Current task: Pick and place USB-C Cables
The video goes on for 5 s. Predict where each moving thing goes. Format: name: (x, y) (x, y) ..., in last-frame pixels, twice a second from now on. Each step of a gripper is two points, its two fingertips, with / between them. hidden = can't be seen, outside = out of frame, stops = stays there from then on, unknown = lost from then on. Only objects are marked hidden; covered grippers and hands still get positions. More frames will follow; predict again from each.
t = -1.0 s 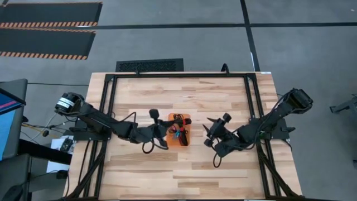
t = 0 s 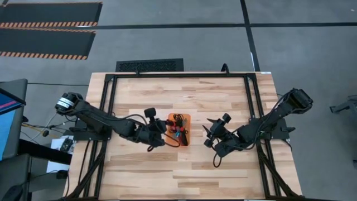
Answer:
coiled black cable with red tie: (170, 123) (168, 123) (168, 124) (172, 133) stops
robot's left gripper: (167, 121)/(167, 122) (170, 128)/(171, 132) (161, 112)/(161, 113) (171, 139)/(171, 139) (172, 132)/(172, 132) (159, 121)/(159, 121) (145, 117)/(145, 117) (142, 113)/(142, 113) (141, 114)/(141, 114) stops
robot's right gripper: (202, 125)/(207, 119) (202, 125)/(207, 119) (202, 126)/(207, 120) (202, 127)/(206, 120) (200, 133)/(202, 128) (193, 151)/(193, 150) (201, 126)/(201, 126) (215, 120)/(215, 120) (222, 119)/(222, 119) (222, 115)/(222, 115) (222, 121)/(222, 120)

